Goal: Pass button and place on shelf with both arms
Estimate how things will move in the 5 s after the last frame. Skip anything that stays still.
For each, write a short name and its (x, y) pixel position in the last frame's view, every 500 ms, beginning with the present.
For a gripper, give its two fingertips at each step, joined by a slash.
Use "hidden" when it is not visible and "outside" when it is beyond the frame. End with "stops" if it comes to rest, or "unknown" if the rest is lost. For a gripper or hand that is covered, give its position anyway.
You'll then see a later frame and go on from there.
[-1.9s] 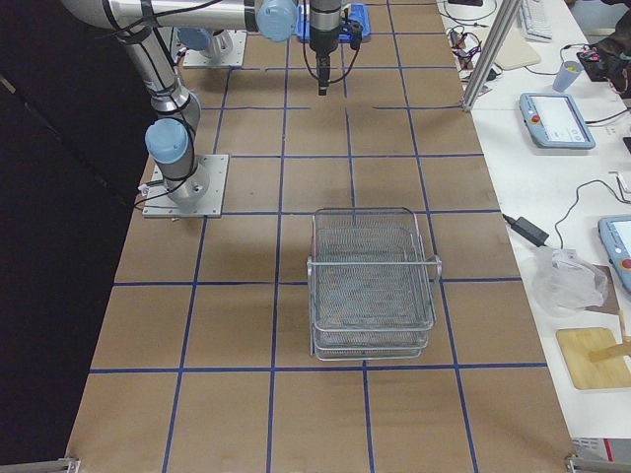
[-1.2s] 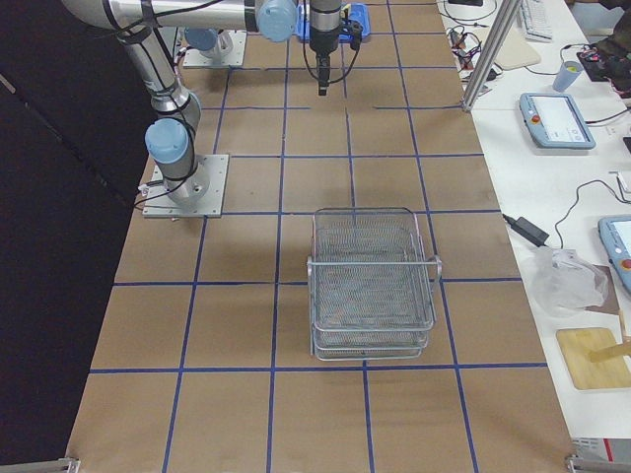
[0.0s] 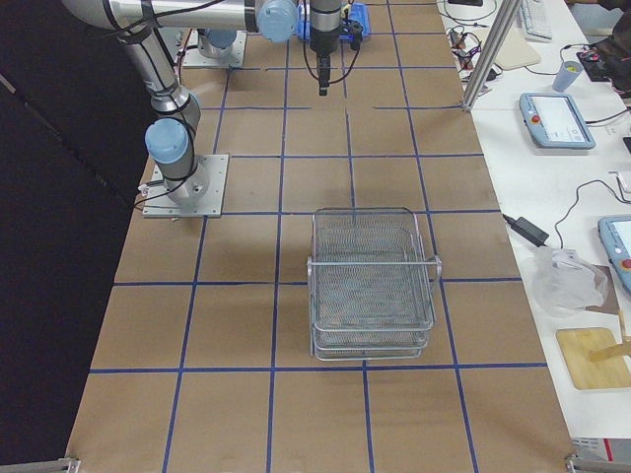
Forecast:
black two-finger gripper: (323, 95)/(322, 80) (326, 92)/(321, 77) (328, 90)/(319, 74) (333, 87)/(318, 72) (341, 83)/(318, 69) (348, 79)/(318, 67) (347, 70)/(316, 61) (345, 61)/(313, 55) (344, 53)/(311, 50) (342, 45)/(309, 45) (341, 43)/(308, 43)

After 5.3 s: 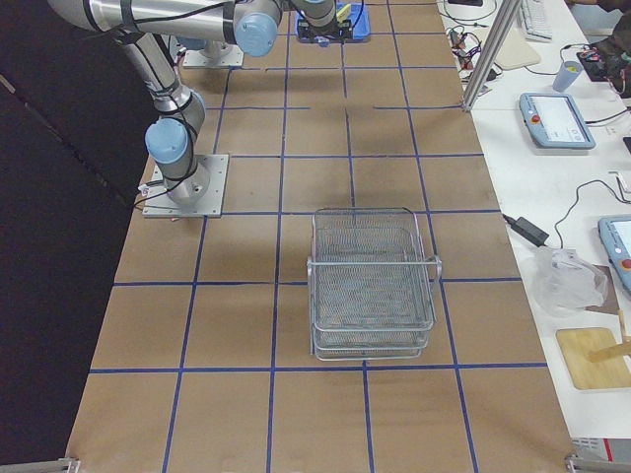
red-capped push button: (323, 38) (324, 39) (326, 40) (332, 53) (341, 77) (353, 118) (359, 162) (363, 205) (366, 216) (368, 223) (368, 223)
black two-finger gripper: (341, 42)/(308, 42) (337, 45)/(314, 45) (334, 48)/(320, 48) (340, 62)/(326, 60) (344, 88)/(333, 83) (346, 134)/(343, 125) (347, 175)/(349, 166) (349, 214)/(352, 206) (352, 224)/(355, 216) (348, 211)/(352, 202) (335, 166)/(339, 154)

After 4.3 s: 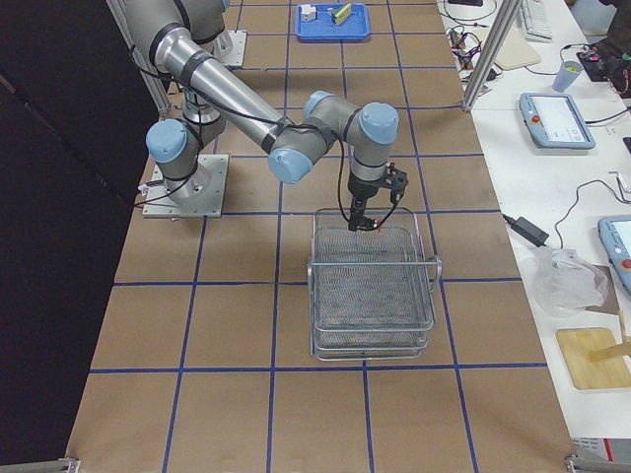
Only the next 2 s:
black two-finger gripper: (353, 230)/(357, 222) (341, 184)/(344, 174) (328, 139)/(331, 126) (317, 101)/(320, 85) (310, 87)/(313, 72)

